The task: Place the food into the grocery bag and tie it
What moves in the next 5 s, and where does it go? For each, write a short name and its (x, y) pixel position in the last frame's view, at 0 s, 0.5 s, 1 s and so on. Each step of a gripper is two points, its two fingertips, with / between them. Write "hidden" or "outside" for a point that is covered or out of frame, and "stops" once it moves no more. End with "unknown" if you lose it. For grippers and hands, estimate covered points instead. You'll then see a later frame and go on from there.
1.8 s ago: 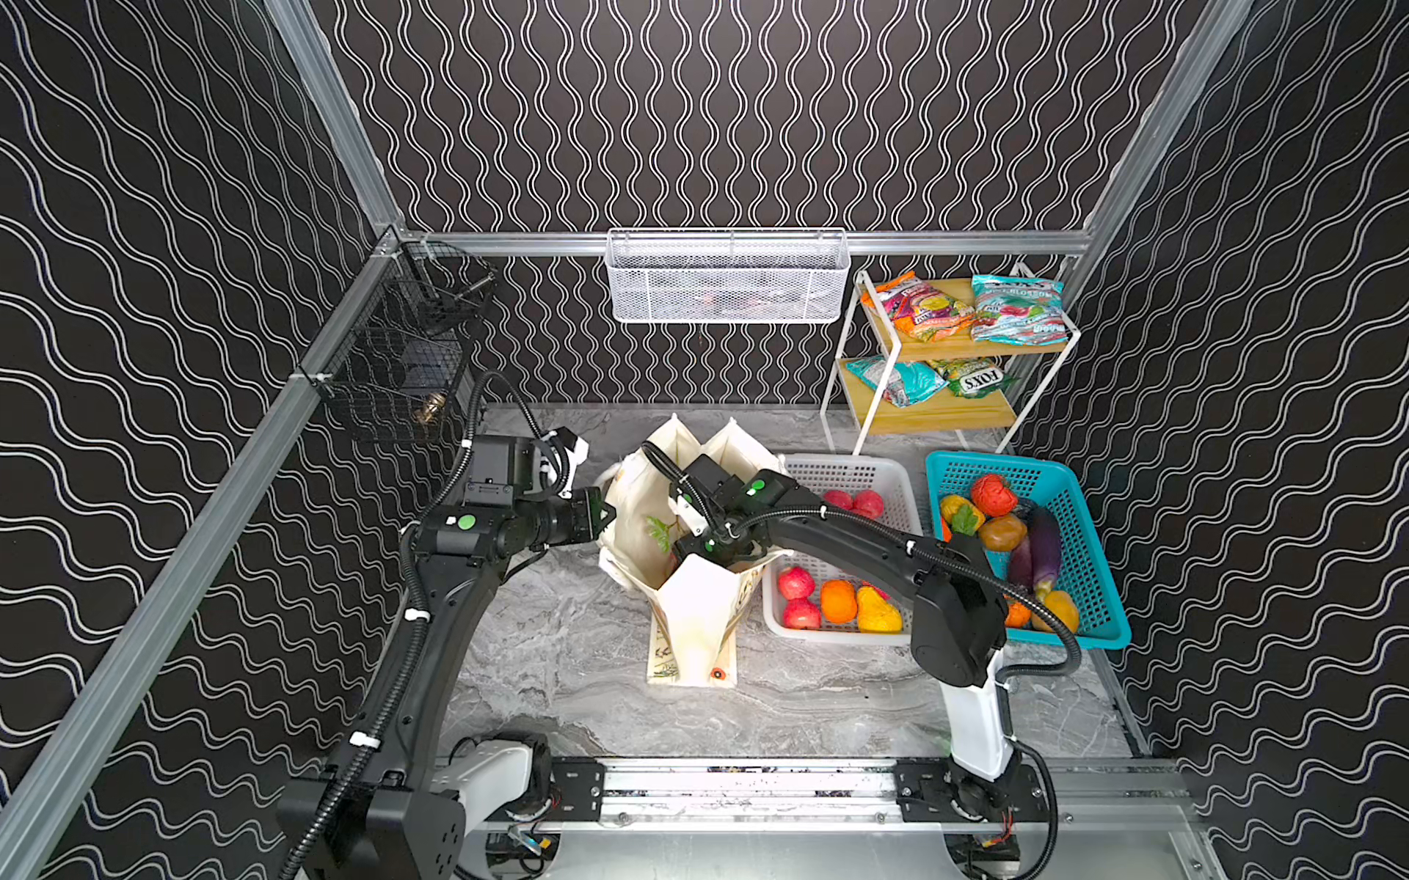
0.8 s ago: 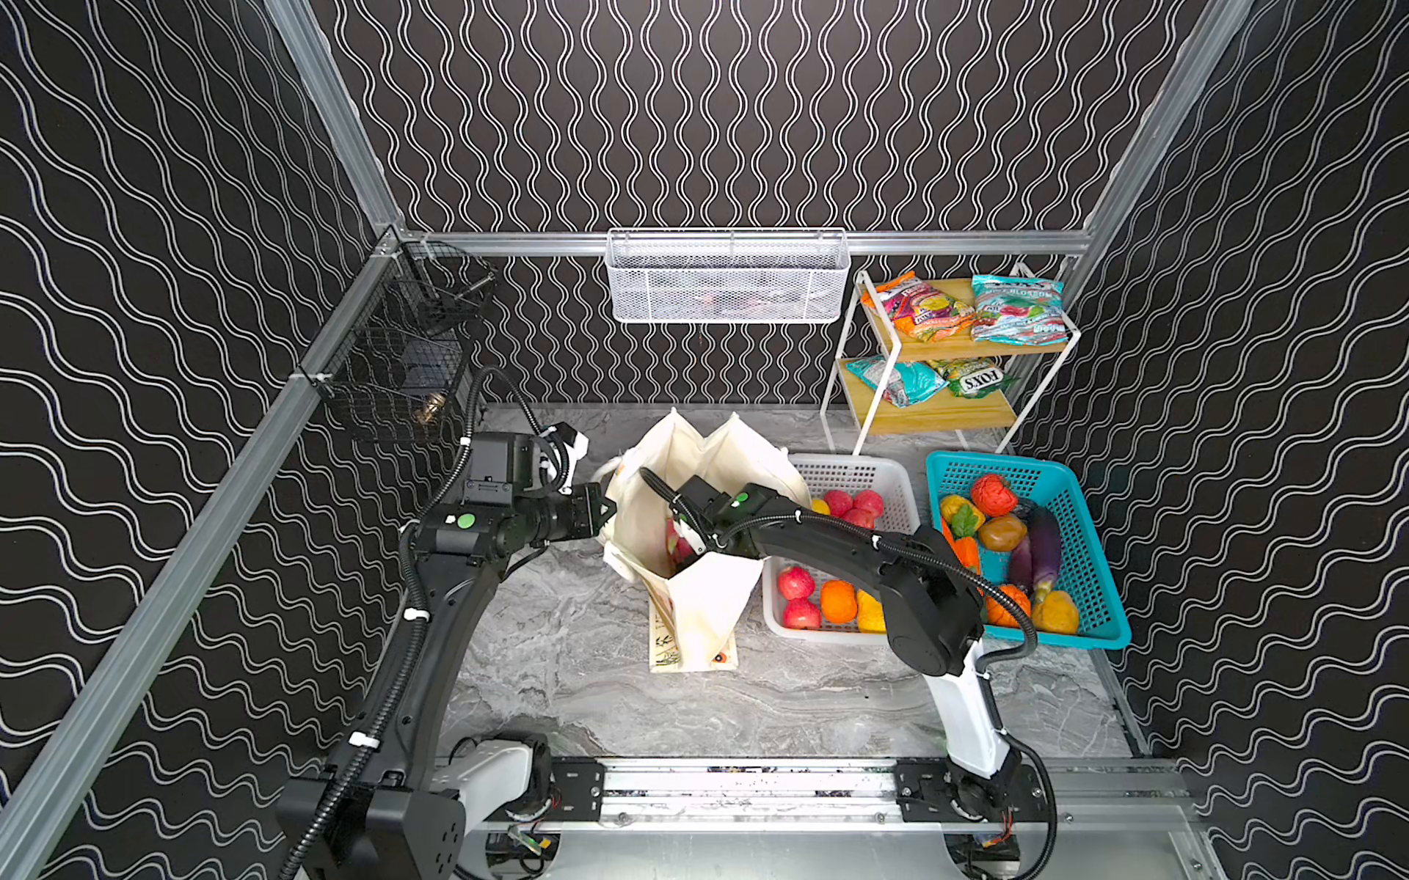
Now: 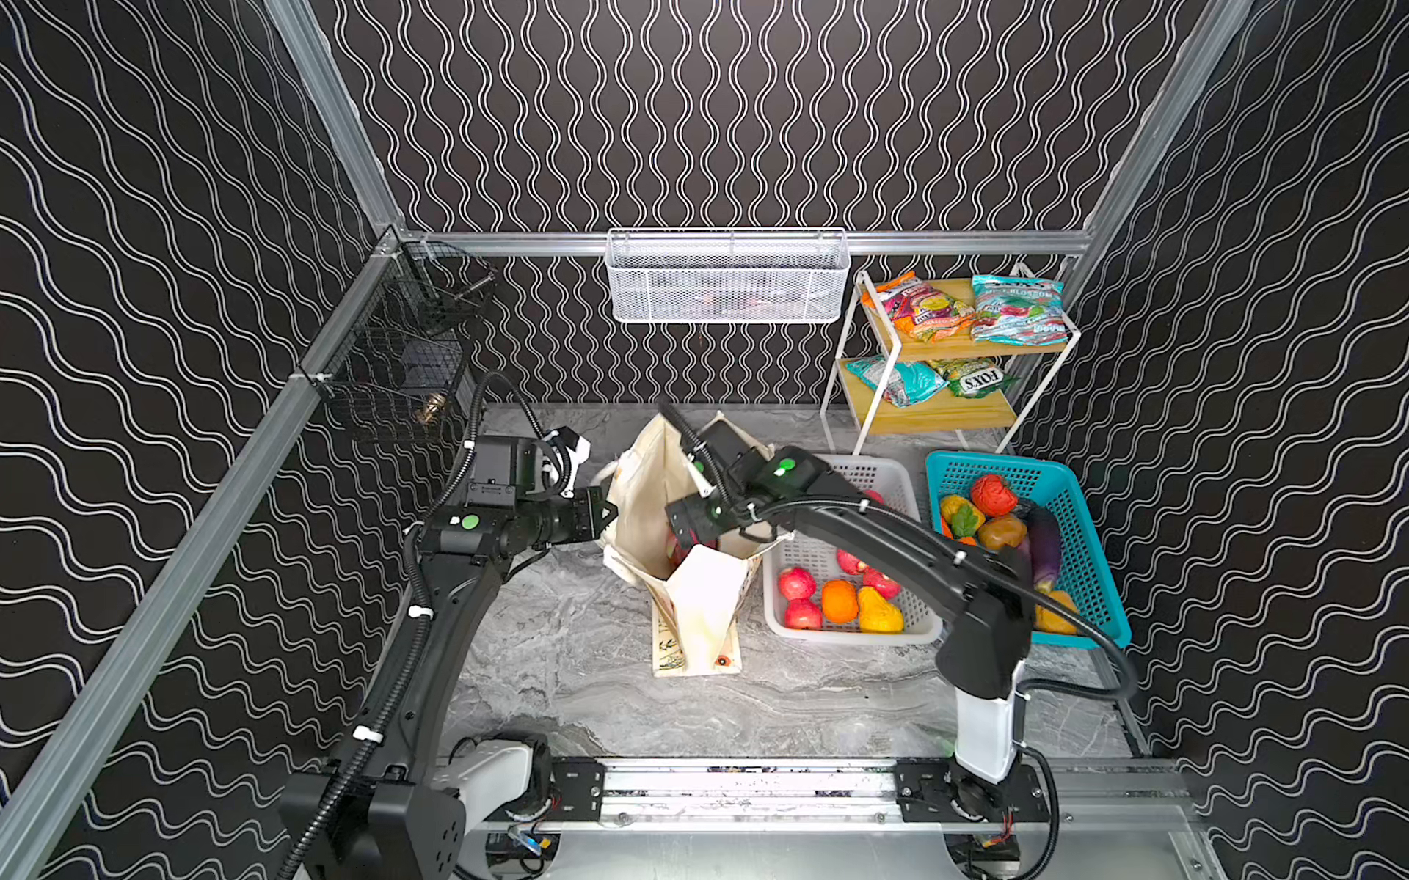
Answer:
robot's right gripper: (674, 528)/(723, 503) (708, 456)/(768, 443) (794, 485)/(858, 490) (840, 501)/(902, 516) (850, 513)/(908, 531) (838, 533)/(891, 549) (827, 526)/(875, 541) (815, 555)/(859, 546) (803, 575)/(824, 529) (801, 594)/(817, 553) (797, 603)/(812, 563)

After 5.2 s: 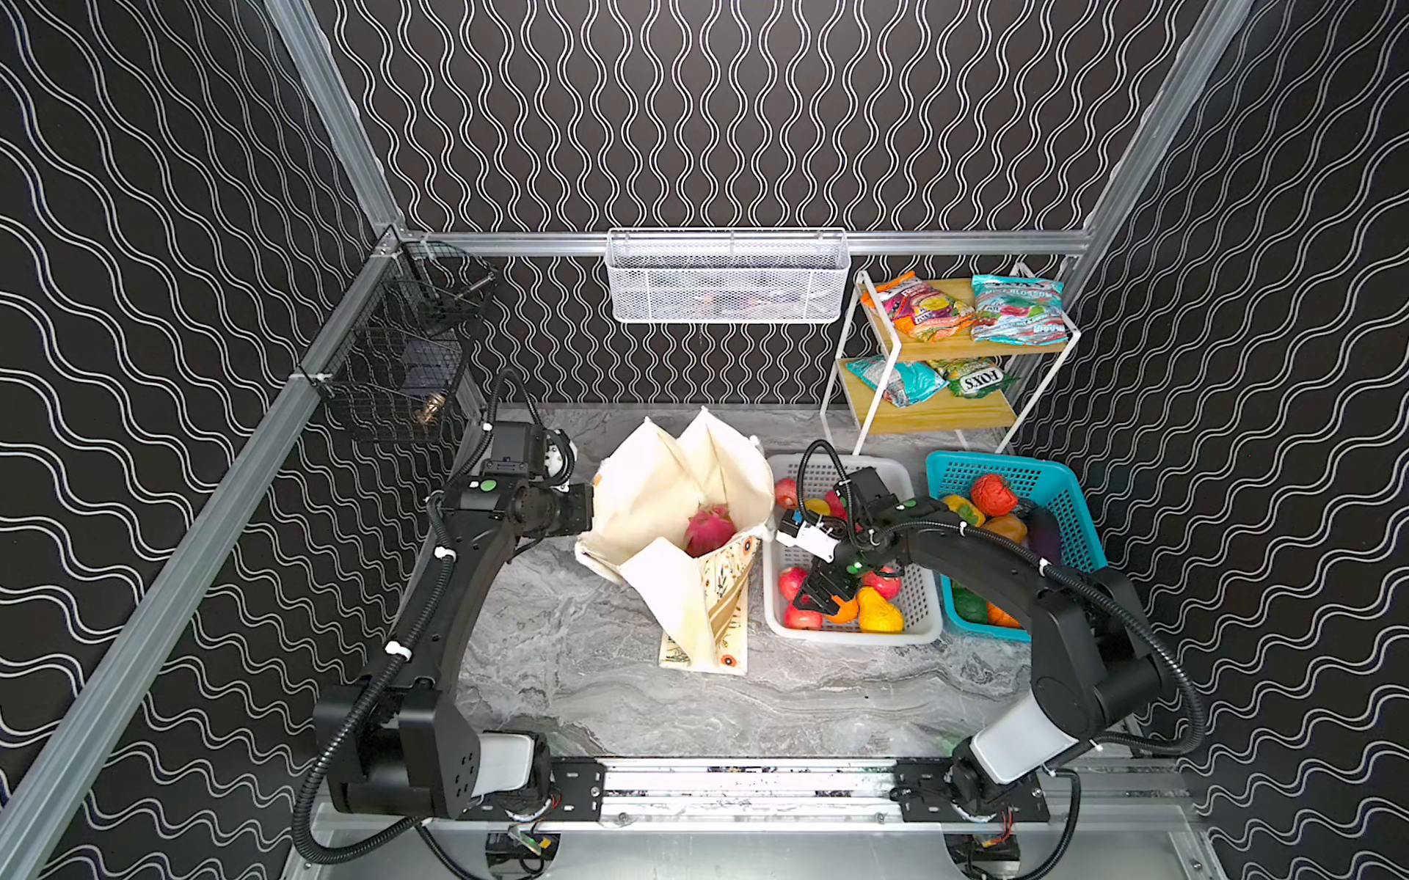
red apple: (795, 583) (795, 583) (795, 581) (795, 573) (799, 549) (812, 491) (759, 475) (710, 502) (700, 524) hidden hidden
robot's left gripper: (589, 514)/(590, 514) (587, 513)/(588, 513) (588, 513)/(589, 513) (588, 513)/(589, 513) (589, 511)/(589, 511) (591, 509)/(591, 509) (602, 503)/(602, 503) (610, 498)/(610, 498) stops
robot's right gripper: (797, 605)/(812, 566) (793, 600)/(810, 565) (784, 598)/(803, 564) (789, 590)/(803, 567) (791, 575)/(806, 553) (820, 514)/(842, 489) (739, 486)/(757, 454) (699, 519)/(712, 489) (696, 553)/(705, 524) (696, 577)/(702, 549) (702, 588)/(709, 559)

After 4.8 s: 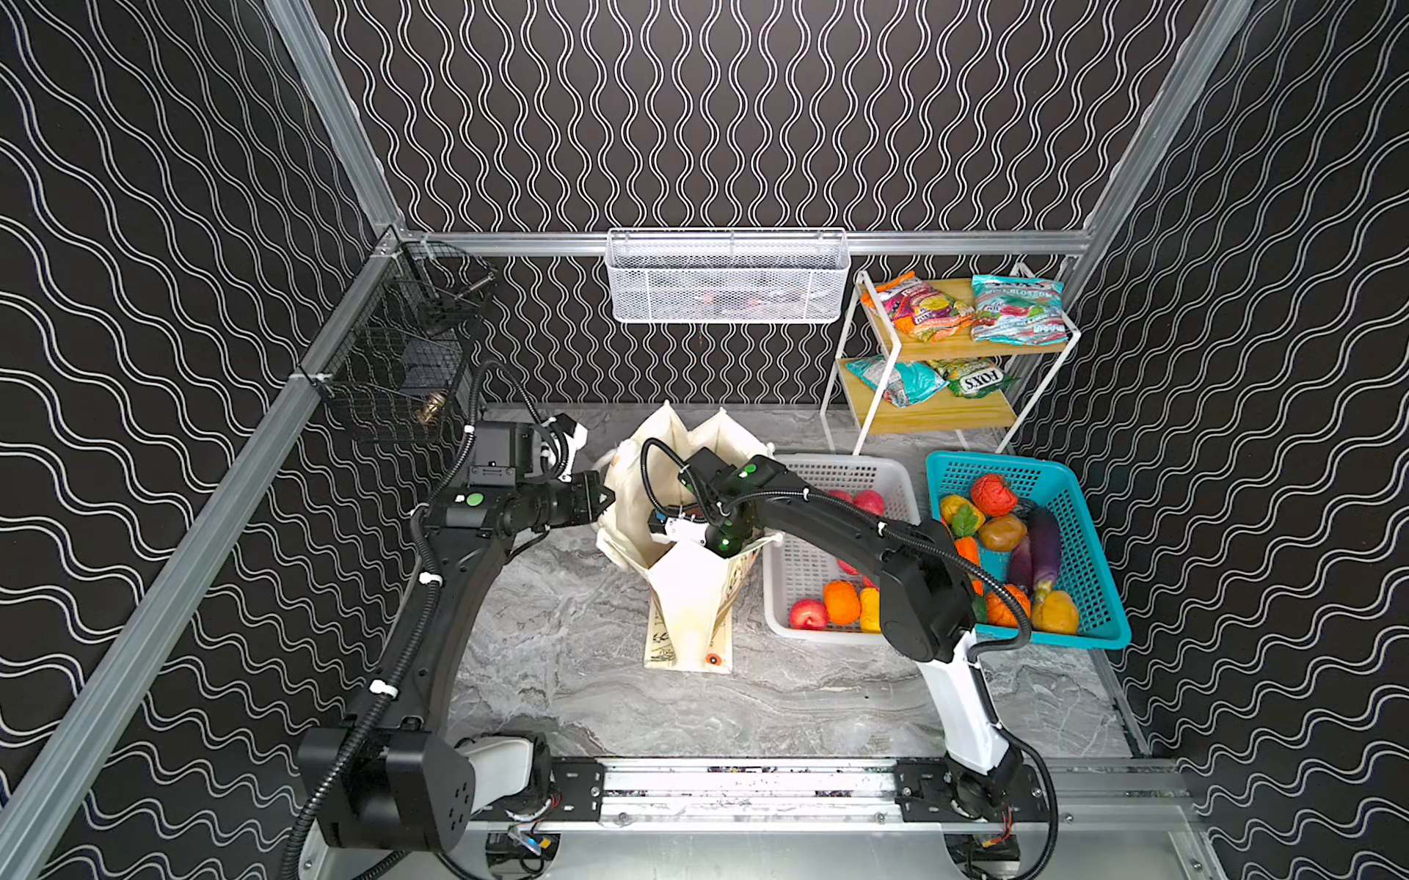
robot's right gripper: (700, 584)/(706, 557) (704, 592)/(713, 555) (703, 579)/(716, 530) (683, 532)/(704, 481) (703, 474)/(738, 420) (799, 466)/(854, 427) (820, 509)/(879, 491) (816, 533)/(868, 520) (805, 528)/(847, 509) (830, 552)/(878, 541) (832, 551)/(884, 549)

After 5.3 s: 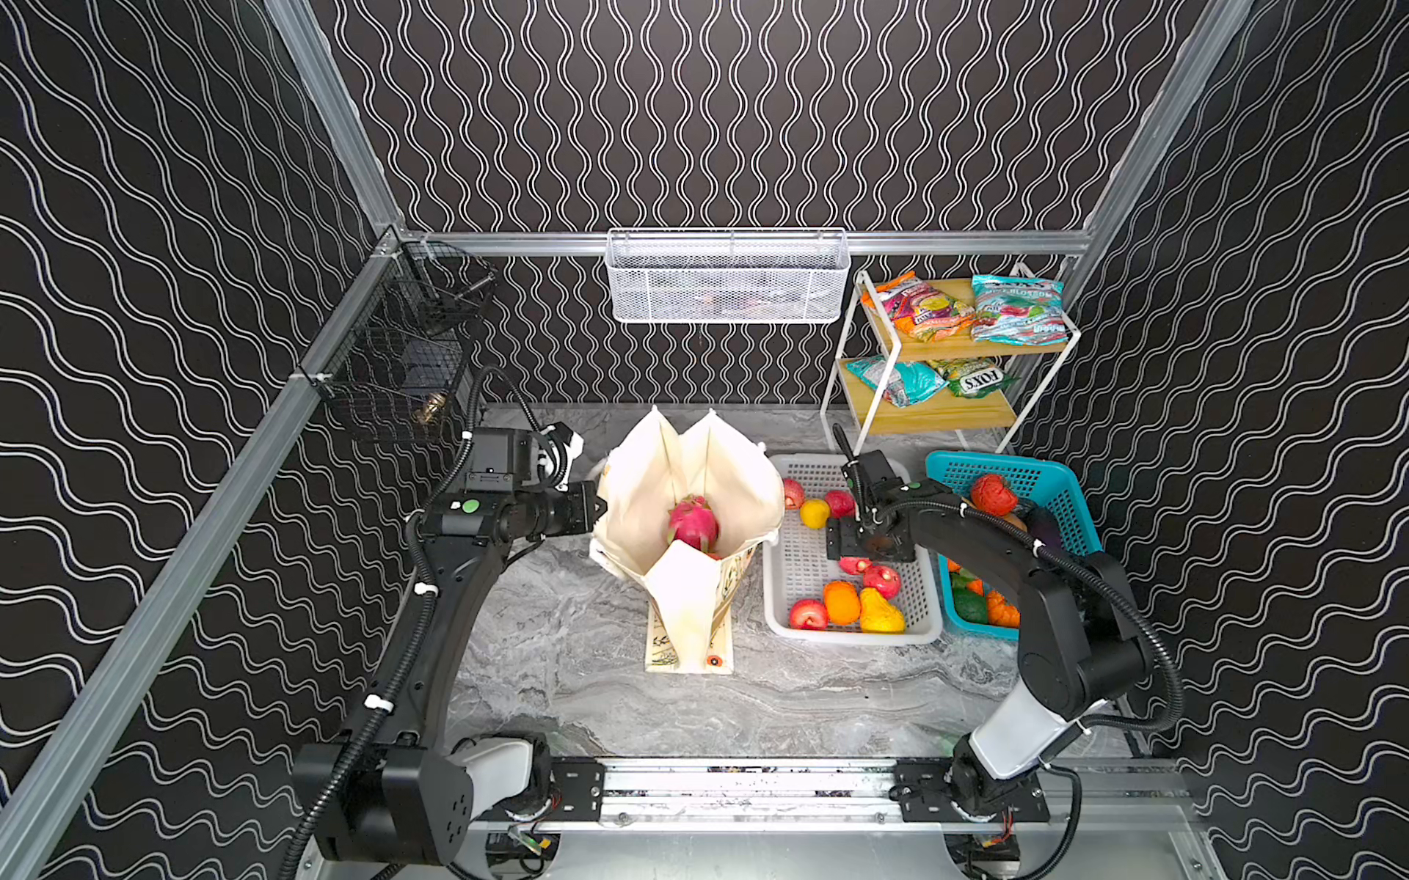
robot's right gripper: (833, 551)/(883, 550) (830, 557)/(876, 556) (834, 557)/(874, 556) (839, 557)/(873, 556) (842, 542)/(875, 541) (849, 498)/(885, 499) (772, 444)/(809, 435) (691, 477)/(724, 461) (667, 528)/(697, 509) (671, 560)/(699, 540) (680, 582)/(707, 562)

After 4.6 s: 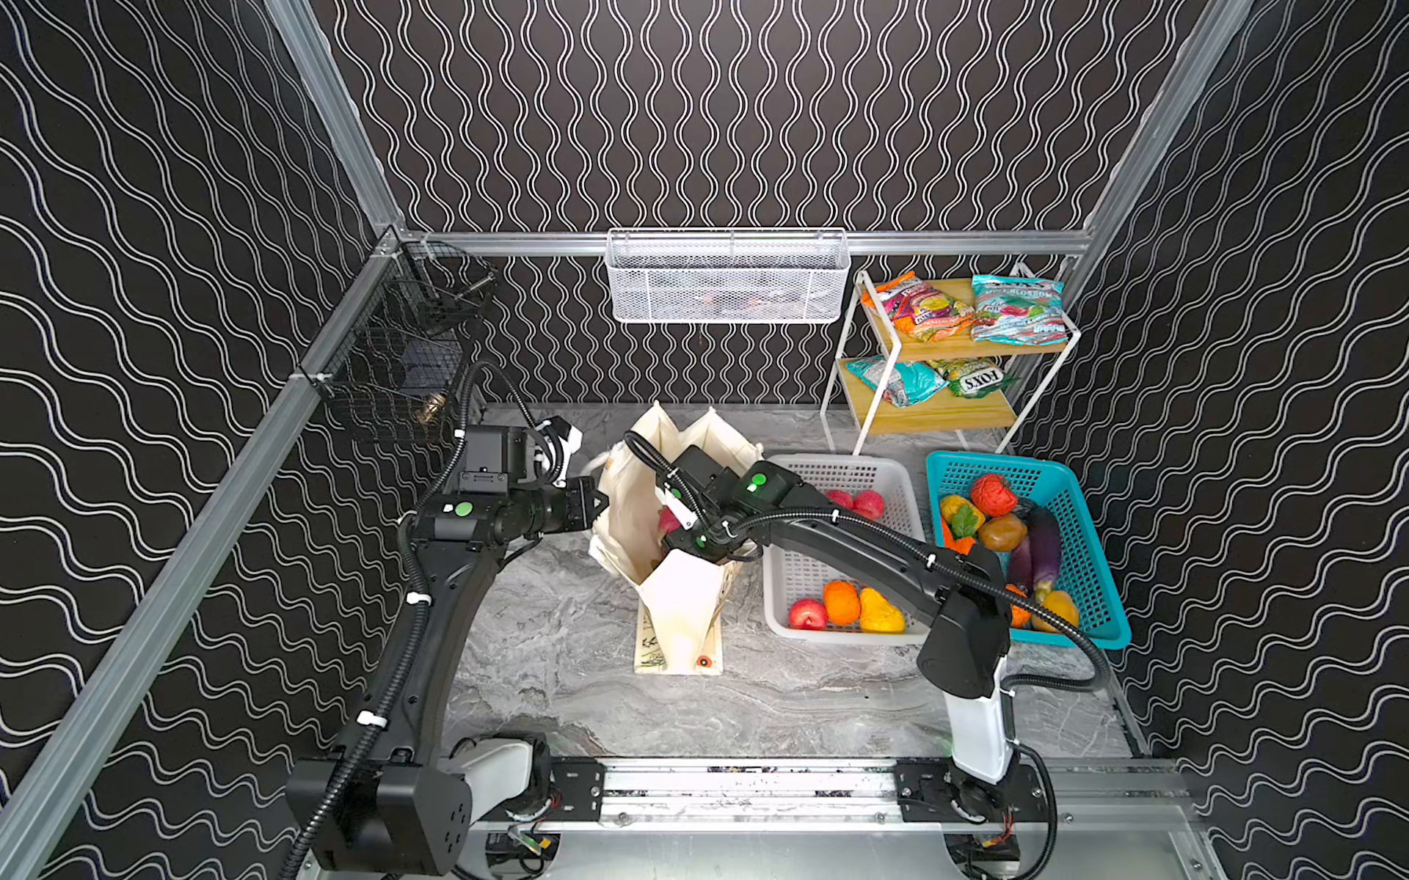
robot's right gripper: (672, 565)/(700, 545) (681, 585)/(709, 565) (692, 598)/(719, 579) (692, 598)/(721, 577) (685, 591)/(724, 562) (677, 575)/(720, 545) (672, 544)/(718, 514) (693, 486)/(747, 457) (894, 435)/(959, 440) (988, 456)/(1041, 487) (980, 474)/(1026, 506)

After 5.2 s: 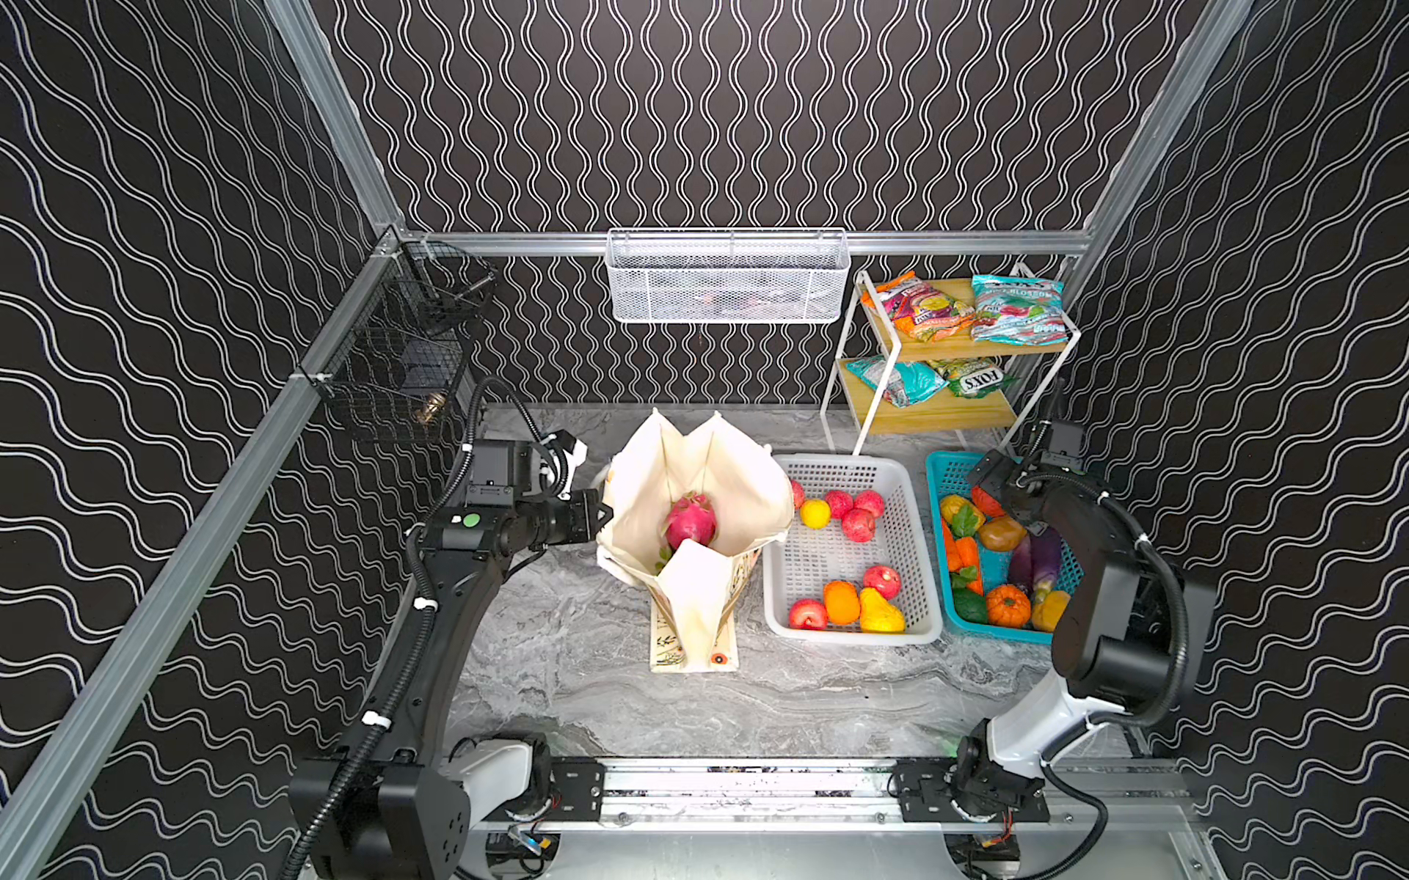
red-orange tomato: (993, 495) (990, 495) (988, 494) (986, 493) (991, 480) (962, 441) (809, 440) (712, 471) (694, 500) (696, 520) (698, 528)
robot's right gripper: (977, 477)/(1022, 508) (977, 476)/(1015, 505) (978, 474)/(1011, 500) (980, 476)/(1006, 497) (988, 462)/(1014, 484) (970, 421)/(999, 441) (792, 420)/(821, 422) (687, 469)/(720, 460) (678, 497)/(711, 485) (678, 517)/(711, 502) (685, 529)/(718, 513)

